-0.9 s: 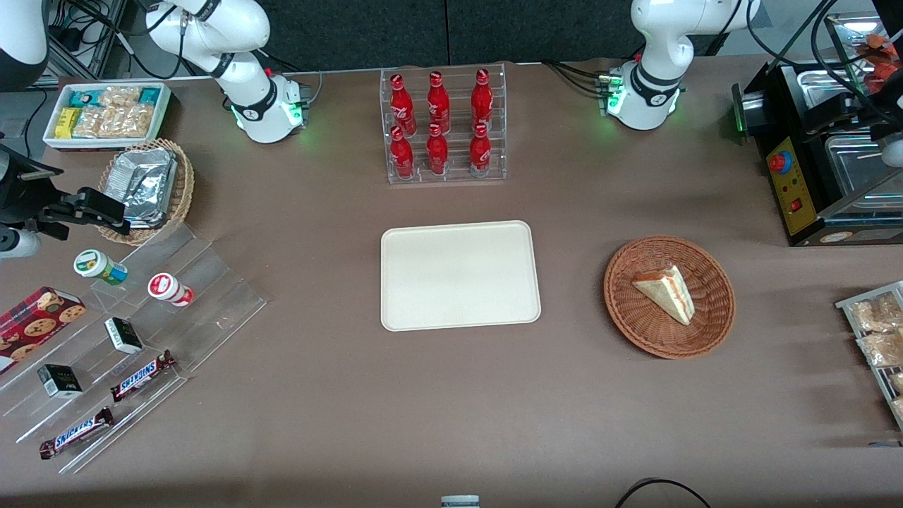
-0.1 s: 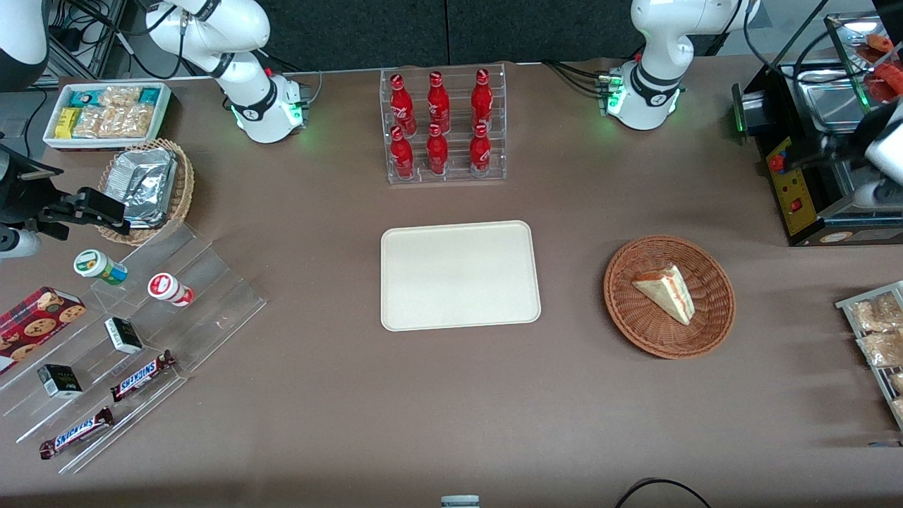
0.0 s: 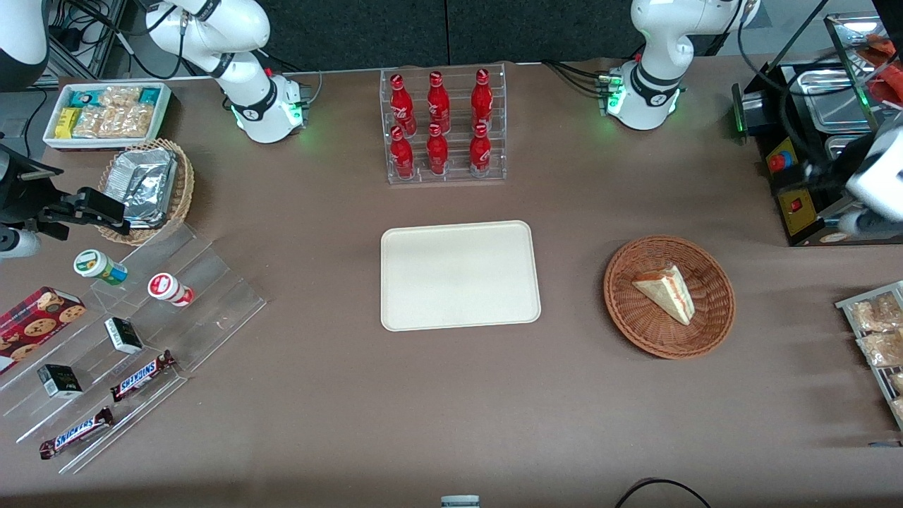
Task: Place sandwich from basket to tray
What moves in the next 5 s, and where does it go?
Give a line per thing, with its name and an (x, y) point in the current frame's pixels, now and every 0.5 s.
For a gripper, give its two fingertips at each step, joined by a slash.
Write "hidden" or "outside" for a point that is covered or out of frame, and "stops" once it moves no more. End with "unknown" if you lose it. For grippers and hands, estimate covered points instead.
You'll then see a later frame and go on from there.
triangular sandwich: (667, 292) (667, 292) (667, 292) (667, 292) (667, 292) (667, 292) (667, 292) (668, 294) (658, 283) (620, 269) (522, 263)
gripper: (776, 188)/(835, 184) (719, 244)/(769, 231) (691, 271)/(728, 247) (667, 276)/(697, 251) (661, 277)/(688, 252) (659, 283)/(685, 259) (657, 287)/(683, 263) (657, 288)/(676, 270) (665, 283)/(673, 276) (622, 249)/(628, 246) (513, 236)/(520, 234)

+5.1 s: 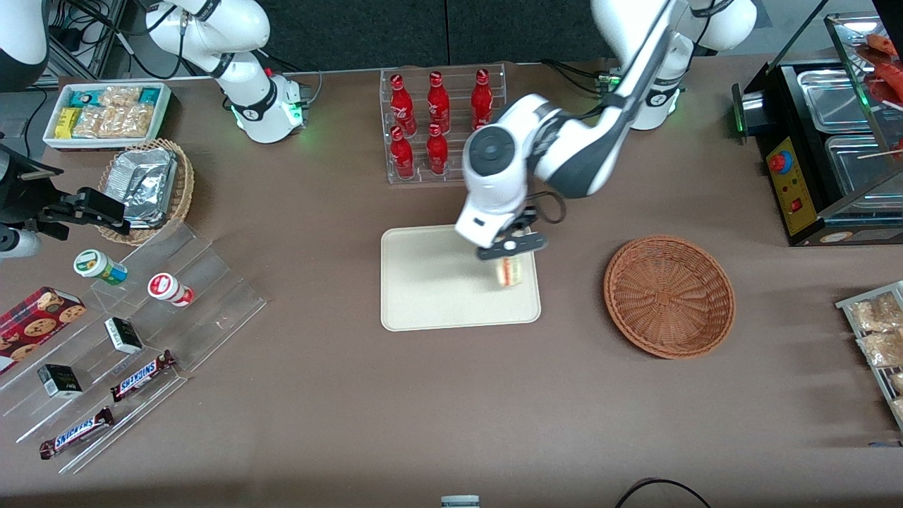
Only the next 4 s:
triangular sandwich: (508, 262) (488, 261) (468, 260) (457, 259) stops
gripper: (501, 238)/(508, 236) (457, 240)/(463, 239) (454, 241)/(461, 239) (442, 243)/(473, 238) (469, 245)/(510, 232) (580, 231)/(626, 209) (660, 214)/(710, 193) (726, 198)/(780, 177) (776, 156)/(835, 146)

